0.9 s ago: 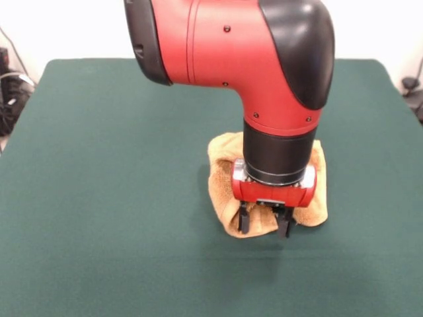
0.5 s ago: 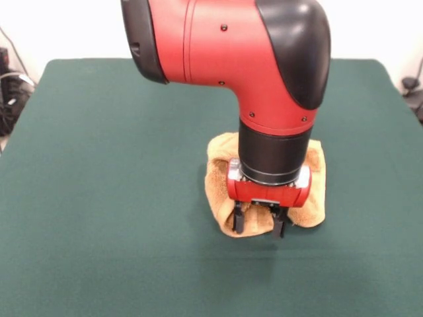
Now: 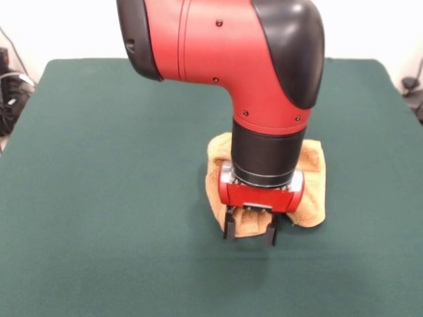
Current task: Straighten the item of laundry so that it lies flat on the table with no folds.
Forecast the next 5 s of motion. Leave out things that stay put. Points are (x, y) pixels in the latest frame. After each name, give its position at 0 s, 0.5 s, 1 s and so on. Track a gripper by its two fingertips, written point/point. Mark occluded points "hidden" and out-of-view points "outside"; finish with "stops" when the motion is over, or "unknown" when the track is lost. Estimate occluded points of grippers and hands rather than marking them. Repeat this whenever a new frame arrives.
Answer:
orange towel: (265, 182) (265, 182) (265, 177) (265, 177) (265, 177) (265, 177) (265, 176) (261, 170) (255, 159) (247, 148) (247, 135)
gripper: (267, 247)/(237, 242) (260, 246)/(230, 240) (264, 234)/(235, 229) (269, 236)/(240, 232) (269, 235)/(240, 231) (268, 235)/(239, 231) (267, 229)/(238, 224) (266, 200)/(238, 195) (249, 176)/(222, 172) (234, 164)/(208, 161) (240, 152)/(215, 151)

